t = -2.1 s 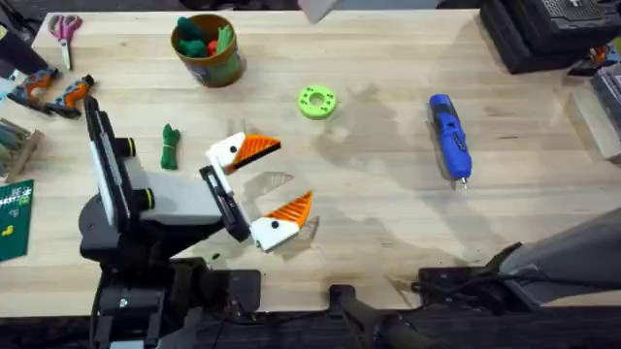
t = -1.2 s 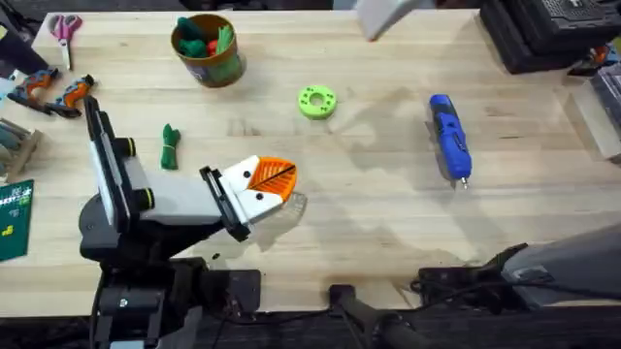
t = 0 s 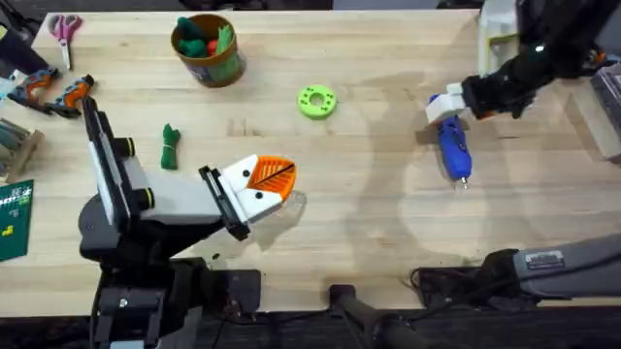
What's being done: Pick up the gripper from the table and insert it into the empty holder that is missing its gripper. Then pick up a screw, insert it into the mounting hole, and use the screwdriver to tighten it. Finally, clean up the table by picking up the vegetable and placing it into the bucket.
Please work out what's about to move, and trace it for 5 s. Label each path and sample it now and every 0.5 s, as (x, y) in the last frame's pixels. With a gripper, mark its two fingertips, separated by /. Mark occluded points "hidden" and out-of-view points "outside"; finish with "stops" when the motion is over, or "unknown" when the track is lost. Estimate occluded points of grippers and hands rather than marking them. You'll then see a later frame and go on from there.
blue electric screwdriver: (450, 138) (450, 138) (451, 139) (461, 136) (494, 98) (443, 70) (337, 57) (267, 65) (208, 74) (191, 83) (189, 88)
right gripper: (430, 127)/(480, 118) (419, 136)/(469, 124) (425, 134)/(466, 126) (443, 124)/(467, 120) (473, 79)/(500, 74) (428, 47)/(454, 39) (318, 28)/(342, 8) (237, 48)/(267, 0) (180, 84)/(212, 11) (168, 100)/(195, 28) (169, 103)/(194, 35)

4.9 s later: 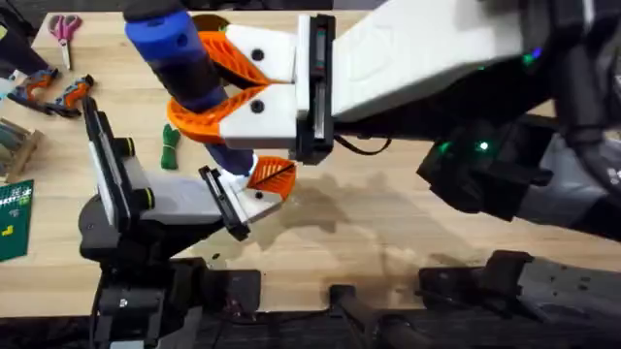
blue electric screwdriver: (189, 87) (190, 90) (187, 86) (206, 55) (242, 21) hidden hidden hidden hidden (393, 71) (393, 71)
left gripper: (294, 164)/(296, 167) (294, 164)/(296, 167) (294, 164)/(296, 167) (294, 163)/(296, 166) (293, 163)/(295, 166) (293, 163)/(295, 166) (293, 162)/(295, 165) (293, 162)/(295, 165) (293, 162)/(295, 165) (283, 148)/(306, 182) (244, 128)/(282, 147)
right gripper: (169, 103)/(194, 34) (170, 105)/(194, 39) (167, 102)/(191, 33) (179, 63)/(204, 12) (261, 22)/(280, 8) (376, 47)/(383, 28) (384, 73)/(384, 48) (383, 89)/(381, 46) (377, 110)/(375, 51) (376, 83)/(377, 51) (408, 68)/(439, 57)

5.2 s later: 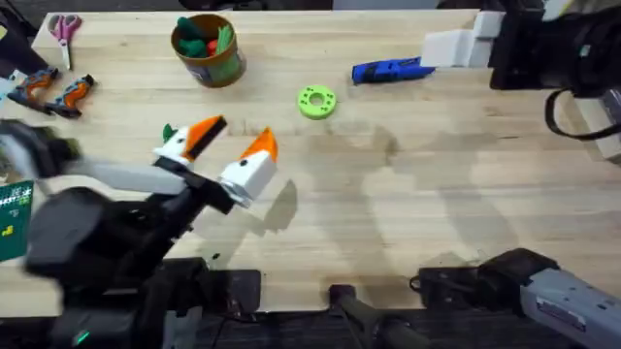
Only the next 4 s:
green toy vegetable bundle: (170, 147) (170, 147) (170, 147) (170, 147) (167, 147) (168, 128) (186, 41) (206, 15) (204, 33)
left gripper: (225, 119)/(269, 127) (160, 121)/(222, 120) (134, 128)/(207, 139) (137, 151)/(191, 150) (149, 153)/(179, 151) (164, 129)/(173, 130) (182, 39)/(192, 40) (198, 12)/(212, 12) (193, 31)/(214, 30)

